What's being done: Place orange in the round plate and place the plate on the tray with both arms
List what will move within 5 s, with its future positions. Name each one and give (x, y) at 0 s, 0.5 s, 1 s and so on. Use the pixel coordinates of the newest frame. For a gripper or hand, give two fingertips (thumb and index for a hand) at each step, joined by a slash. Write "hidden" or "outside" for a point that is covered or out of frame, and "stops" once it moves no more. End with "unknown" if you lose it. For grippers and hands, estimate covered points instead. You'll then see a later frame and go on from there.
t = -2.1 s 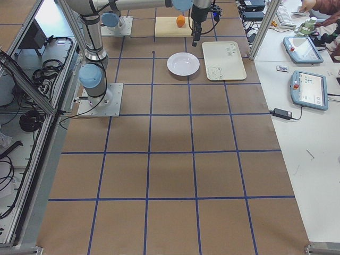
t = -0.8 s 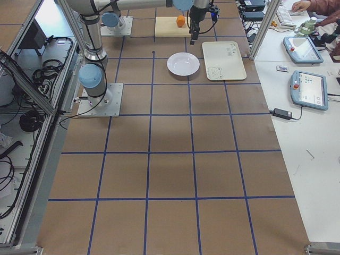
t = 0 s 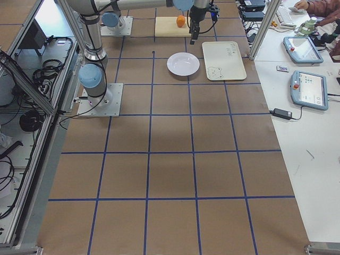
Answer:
orange: (181, 21) (181, 21) (181, 21) (181, 21) (181, 21) (181, 21) (181, 21) (181, 21) (181, 22) (183, 26) (185, 30)
robot's left gripper: outside outside outside outside outside outside/(186, 5) (181, 10)/(182, 16) (181, 13)/(182, 19) (181, 16)/(182, 22) (183, 17)/(183, 21) (187, 20)/(189, 25)
robot's right gripper: (191, 34)/(192, 44) (191, 34)/(192, 44) (191, 34)/(192, 44) (192, 33)/(193, 44) (192, 33)/(193, 44) (192, 33)/(193, 44) (193, 34)/(194, 45) (194, 35)/(194, 45) (194, 35)/(195, 45) (198, 34)/(200, 44) (200, 34)/(201, 44)

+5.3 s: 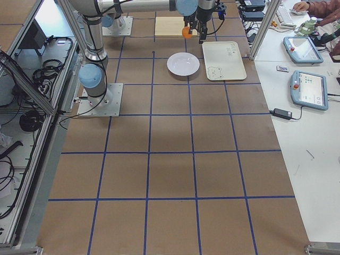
orange: (187, 32) (185, 46) (184, 60) (184, 62) (185, 63) (185, 64) hidden hidden hidden hidden hidden
robot's left gripper: (185, 30)/(190, 35) (185, 48)/(190, 52) (182, 56)/(187, 60) (184, 45)/(191, 50) (186, 16)/(191, 22) outside outside stops
robot's right gripper: (199, 32)/(201, 43) (199, 32)/(200, 43) (203, 33)/(205, 45) (202, 39)/(203, 52) (197, 48)/(197, 62) (191, 56)/(190, 70) (189, 60)/(188, 74) (186, 65)/(185, 78) (184, 66)/(183, 77) (183, 67)/(182, 70) (184, 67)/(184, 68)

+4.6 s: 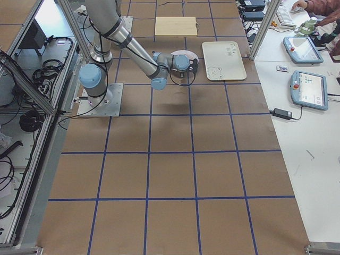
orange: hidden hidden hidden hidden (201, 51) (221, 46) (225, 48) (228, 50) (230, 51) stops
white round plate: (183, 62) (186, 60) (189, 60) (190, 60) (198, 60) (219, 57) (223, 57) (226, 58) stops
human hand: (297, 8)/(292, 9) (296, 8)/(291, 8) (297, 8)/(292, 7) (299, 8)/(295, 7) (301, 8)/(296, 7) (300, 8)/(295, 7) (298, 9)/(293, 9) (297, 10)/(291, 11) (298, 11)/(292, 11) (303, 11)/(298, 11) (309, 12)/(305, 10)
robot's right gripper: (182, 68)/(182, 69) (186, 66)/(186, 67) (190, 64)/(190, 65) (191, 60)/(191, 61) (198, 57)/(198, 58) (220, 55)/(220, 56) (228, 55)/(228, 56) (229, 57)/(228, 58) (230, 54)/(227, 62) (234, 57)/(230, 70) (226, 64)/(226, 75)

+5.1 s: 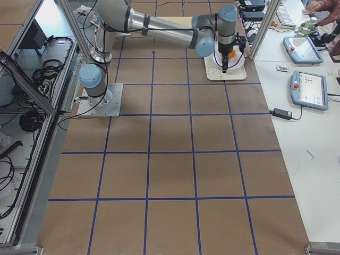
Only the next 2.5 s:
human hand: (309, 12)/(305, 10) (308, 11)/(304, 10) (307, 10)/(303, 10) (306, 9)/(302, 8) (303, 7)/(299, 5) (300, 6)/(295, 5)
robot's right gripper: (224, 61)/(224, 72) (203, 32)/(204, 43) (195, 28)/(197, 39) (197, 33)/(198, 44) (193, 34)/(193, 45) (192, 35)/(192, 45)

